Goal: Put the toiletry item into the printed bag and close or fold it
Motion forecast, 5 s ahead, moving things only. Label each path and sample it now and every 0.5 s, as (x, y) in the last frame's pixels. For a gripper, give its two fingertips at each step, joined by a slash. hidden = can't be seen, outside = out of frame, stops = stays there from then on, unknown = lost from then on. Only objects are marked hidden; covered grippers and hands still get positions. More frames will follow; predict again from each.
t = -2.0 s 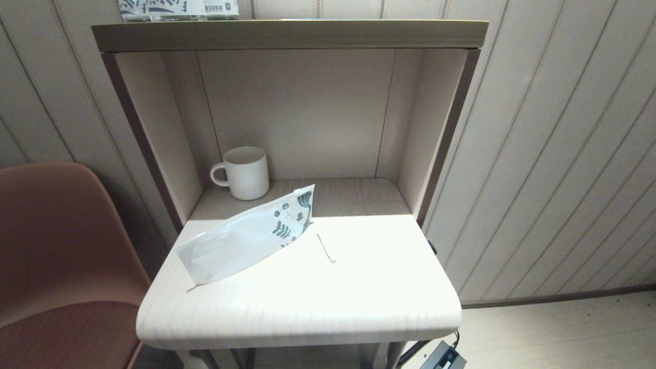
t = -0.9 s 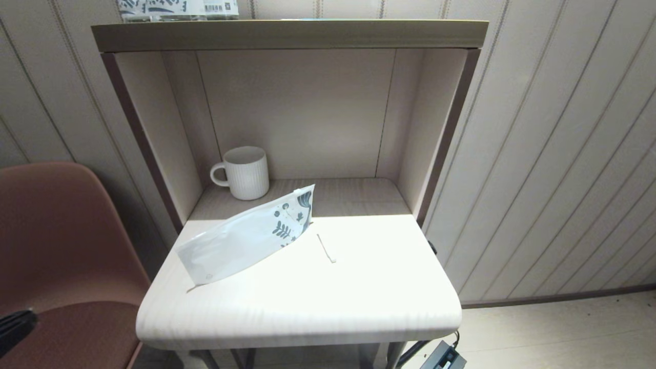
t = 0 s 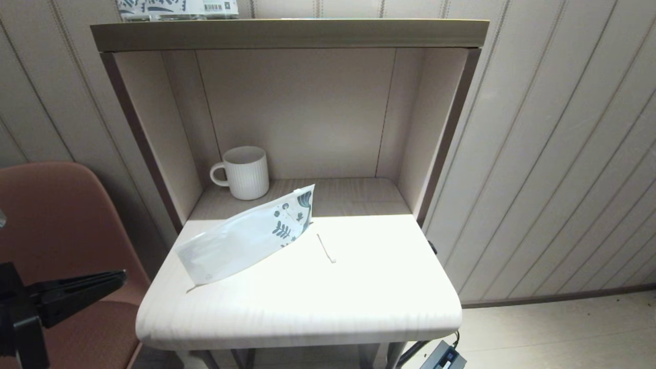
robot's left gripper: (125, 273)/(125, 274) (130, 276)/(131, 276) (157, 275)/(158, 276) (179, 269)/(180, 269) (171, 270)/(171, 270) (166, 271)/(167, 272) (158, 280)/(159, 281) (160, 280)/(161, 280) (161, 284)/(162, 285) stops
robot's right gripper: outside outside outside outside (655, 236)/outside (571, 202)/(572, 202) (438, 198)/(439, 198) (371, 229)/(387, 223) (335, 212)/(336, 212) (329, 218)/(330, 217) (307, 207)/(328, 197)

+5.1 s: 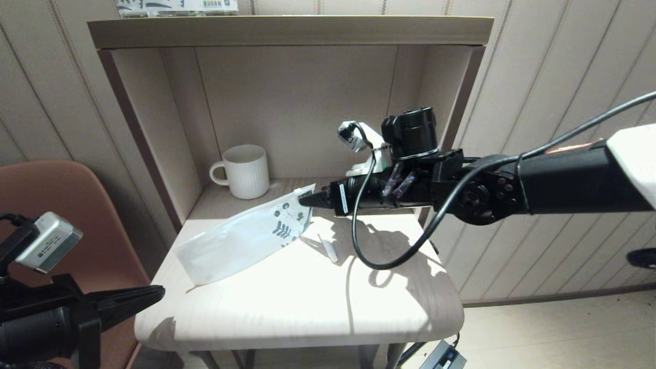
white zip bag with blue leaf print: (249, 238) (245, 235) (241, 236) (235, 241) (235, 241) (235, 241) (235, 241) (234, 252) stops
robot's right gripper: (299, 202)/(323, 192) (278, 219)/(307, 205) (282, 236)/(313, 216) (286, 257)/(319, 229) (280, 228)/(312, 202) (277, 223)/(308, 200) (278, 248)/(307, 222) (288, 281)/(313, 242) (282, 273)/(307, 231) (279, 277)/(303, 235) (278, 267)/(291, 243)

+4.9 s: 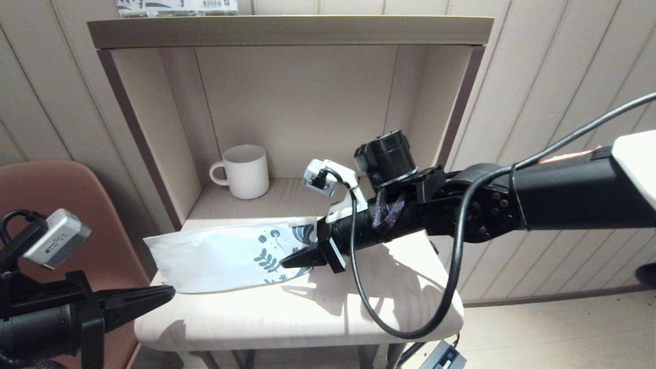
white zip bag with blue leaf print: (234, 256) (234, 255) (256, 251) (278, 242) (262, 241) (231, 273) (216, 278) (210, 274) (210, 271) stops
robot's left gripper: (173, 289)/(174, 290) (174, 291)/(174, 292) (169, 230)/(170, 231) (189, 212)/(189, 213) (218, 173)/(218, 176) (241, 175)/(239, 201) (247, 176)/(236, 212) (257, 180)/(247, 220) (266, 190)/(259, 230) (268, 194)/(261, 235) (271, 198)/(266, 243)
robot's right gripper: (279, 267)/(294, 241) (281, 261)/(282, 259) (300, 256)/(301, 255) (324, 246)/(325, 244) (312, 245)/(312, 243) (287, 273)/(288, 271) (273, 279)/(274, 276) (268, 276)/(269, 273) (266, 274)/(267, 271) (266, 271)/(267, 269) (265, 268)/(266, 266)

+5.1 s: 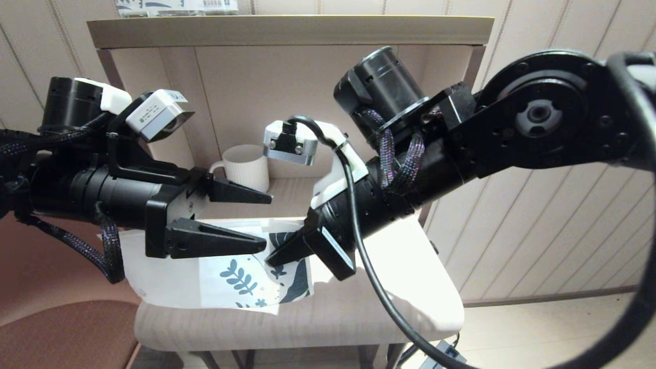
white zip bag with blue leaf print: (210, 266) (208, 268) (206, 269) (204, 272) (217, 270) (243, 264) (272, 255) (296, 243) (316, 228) (322, 221) (325, 219)
robot's left gripper: (271, 198)/(266, 244) (272, 203)/(267, 242) (274, 221)/(274, 223) (271, 222)/(271, 224) (267, 228)/(267, 231) (265, 243)/(265, 245) (260, 248)/(260, 251) (253, 255)/(252, 258) (247, 259)/(246, 262) (241, 257)/(241, 260) (238, 254)/(238, 256)
robot's right gripper: (265, 268)/(266, 266) (265, 268)/(266, 265) (264, 267)/(265, 265) (264, 265)/(265, 263) (286, 254)/(287, 252) (313, 237)/(314, 235) (338, 231)/(338, 229) (357, 211)/(358, 210) (371, 197)/(372, 195) (379, 192)/(380, 191) (383, 191)/(384, 190)

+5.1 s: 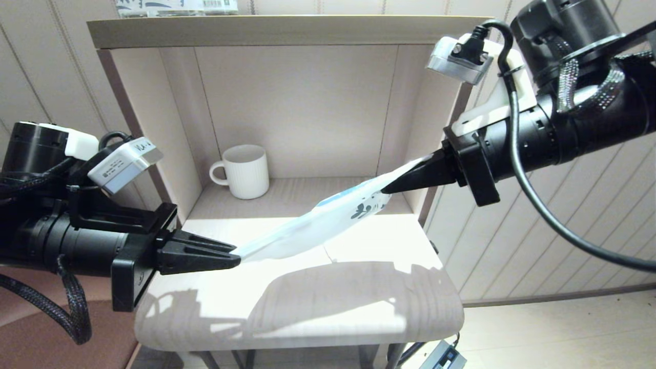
white zip bag with blue leaf print: (326, 218) (327, 219) (322, 217) (314, 213) (327, 195) (384, 150) (401, 142) (415, 137) (421, 138) stops
robot's left gripper: (239, 254)/(238, 256) (239, 249)/(239, 251) (240, 246)/(240, 248) (242, 231)/(238, 266) (229, 232)/(233, 272) (229, 241)/(238, 263) (288, 232)/(294, 237) (307, 233)/(339, 250) (307, 231)/(348, 250) (309, 241)/(336, 255) (325, 247)/(327, 248)
robot's right gripper: (383, 191)/(384, 189) (379, 196)/(380, 194) (378, 199)/(378, 198) (377, 202)/(378, 200) (393, 184)/(393, 183) (447, 146)/(447, 145) (466, 138)/(466, 137) (480, 137)/(480, 137) (480, 140)/(480, 139) (479, 142)/(479, 141) (482, 147)/(481, 146)

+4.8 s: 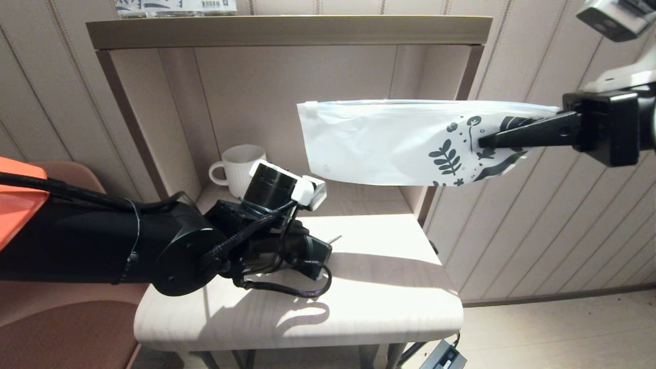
white zip bag with blue leaf print: (420, 141) (416, 144) (405, 178) (377, 200) (346, 219) (338, 225) (337, 226) (336, 227) (335, 228) (333, 229) (331, 231)
small white toothpaste tube: (329, 239) (331, 231) (272, 173) (283, 163) (307, 161) (334, 190) (346, 206) (350, 210) (353, 213) (351, 214) (347, 214)
robot's left gripper: (321, 247)/(323, 248) (324, 236)/(326, 237) (263, 180)/(265, 181) (234, 145)/(236, 145) (281, 163)/(283, 164) (323, 197)/(325, 199) (332, 226)/(334, 228) (338, 222)/(340, 224) (339, 219)/(341, 221) (334, 207)/(336, 209) (331, 214)/(333, 216)
robot's right gripper: (481, 145)/(480, 145) (477, 157)/(477, 156) (467, 188)/(467, 187) (417, 208)/(418, 207) (388, 219)/(388, 217) (382, 230)/(383, 228) (381, 229)/(382, 227) (381, 230)/(382, 228) (379, 231)/(380, 229) stops

